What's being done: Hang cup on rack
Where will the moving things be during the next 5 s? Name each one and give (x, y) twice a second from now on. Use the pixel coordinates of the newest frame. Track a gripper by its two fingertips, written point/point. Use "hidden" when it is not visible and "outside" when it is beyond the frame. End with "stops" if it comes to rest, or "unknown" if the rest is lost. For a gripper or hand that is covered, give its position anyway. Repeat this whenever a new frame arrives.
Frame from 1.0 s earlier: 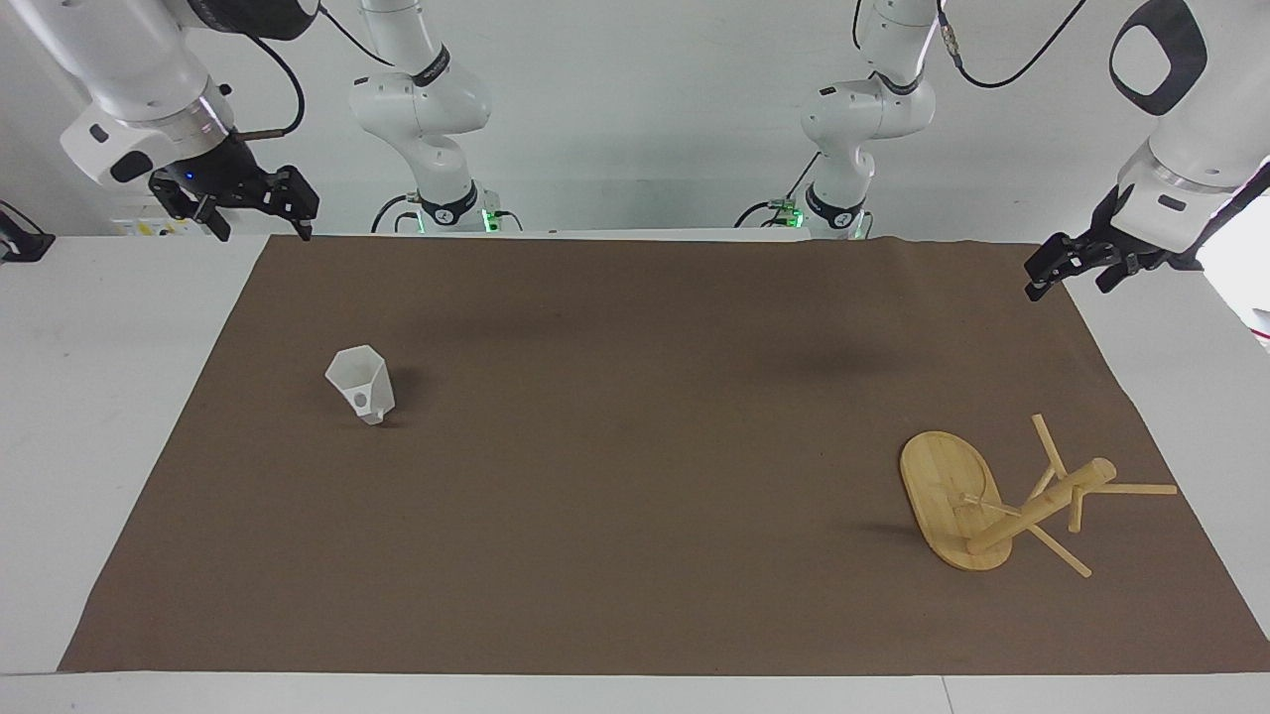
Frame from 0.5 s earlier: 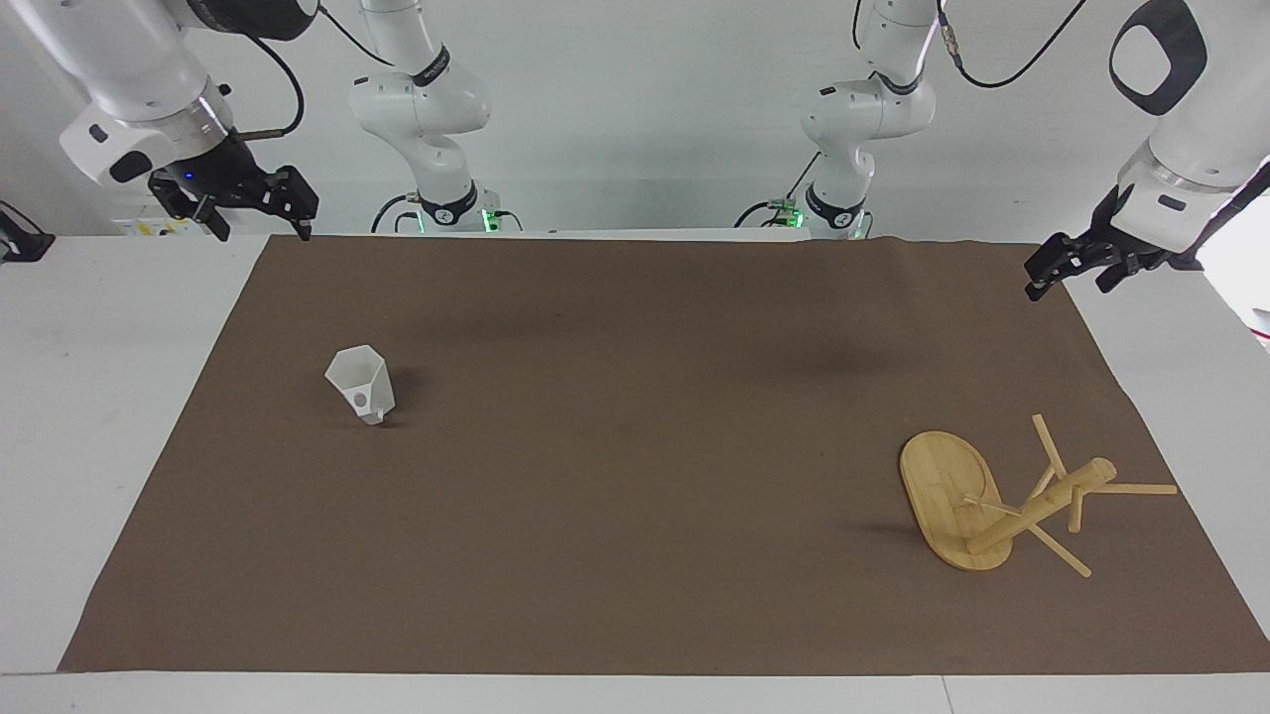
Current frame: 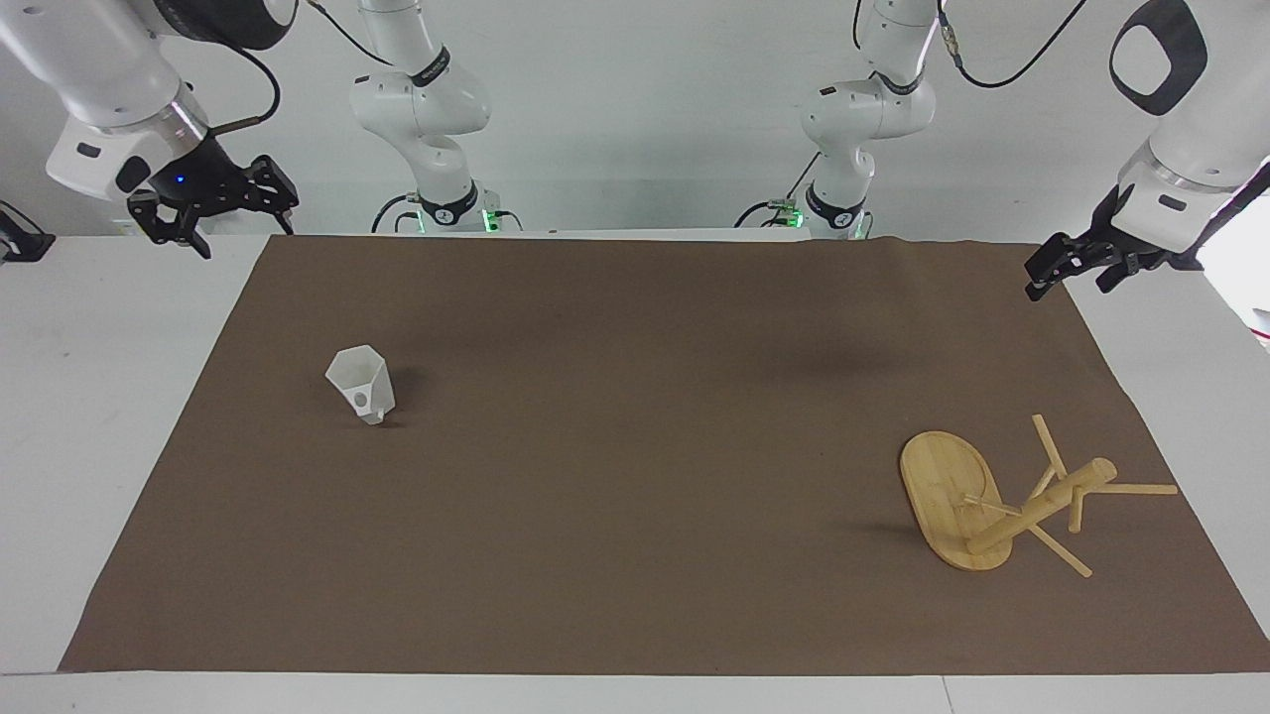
white faceted cup: (361, 383) (361, 383) (361, 383) (361, 383) (361, 383) (361, 383) (361, 383) (361, 383) (361, 383) (438, 389) (560, 401)
robot's right gripper: (208, 252)/(284, 229) (198, 321)/(238, 264) (274, 393)/(283, 338) (317, 411)/(318, 363) (328, 411)/(329, 366) (347, 410)/(348, 367) (361, 411)/(363, 369) (378, 412)/(379, 370) (385, 406)/(385, 373) (439, 409)/(439, 372) (569, 428)/(571, 386)

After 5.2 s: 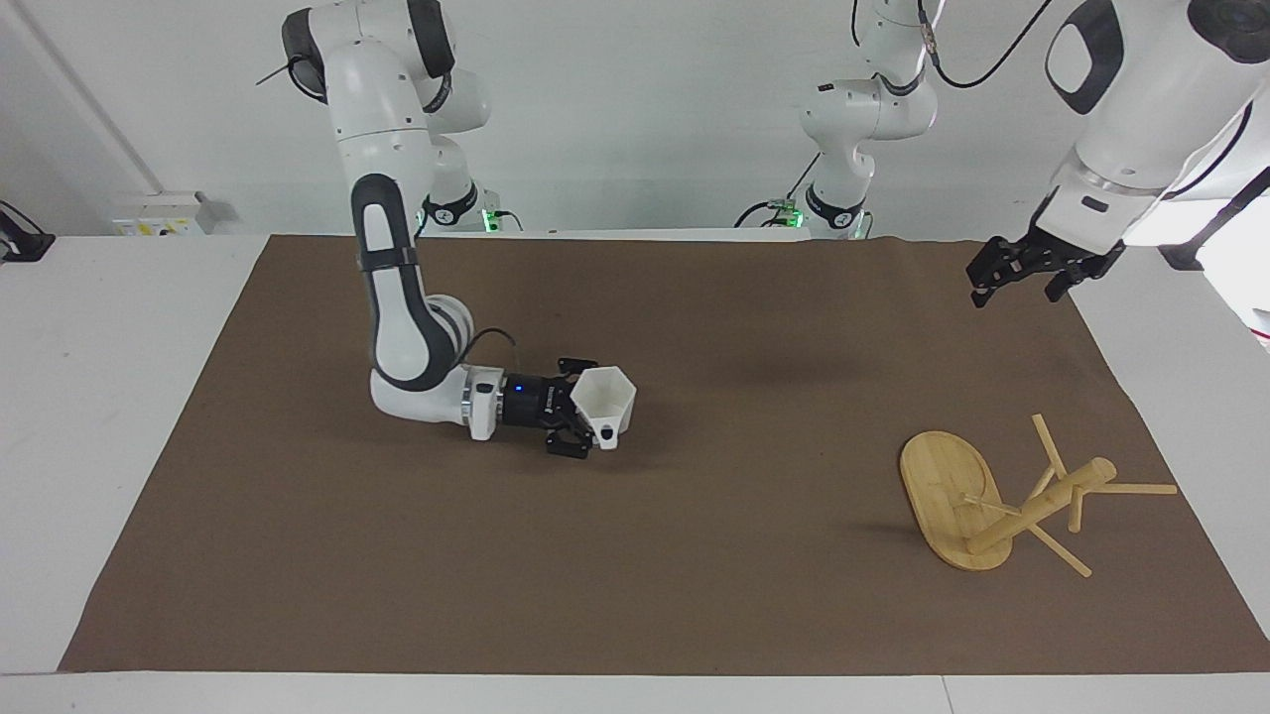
white faceted cup: (603, 405) (702, 387) (723, 379) (726, 381) (726, 381) (732, 384) (791, 417) (889, 484) (917, 491) (946, 494) (963, 505)
robot's left gripper: (984, 301)/(1052, 295) (845, 336)/(911, 329) (763, 361)/(826, 355) (742, 372)/(801, 366) (749, 380)/(768, 378) (752, 378)/(758, 377) (813, 408)/(819, 406) (915, 473)/(920, 471) (935, 478)/(939, 476) (964, 478)/(968, 476) (975, 477)/(979, 475)
robot's right gripper: (624, 433)/(627, 391) (716, 419)/(718, 378) (741, 407)/(743, 367) (743, 408)/(745, 368) (744, 408)/(746, 369) (744, 409)/(747, 369) (727, 425)/(735, 375) (614, 457)/(622, 405) (468, 441)/(473, 387) (347, 353)/(366, 294) (316, 287)/(365, 239)

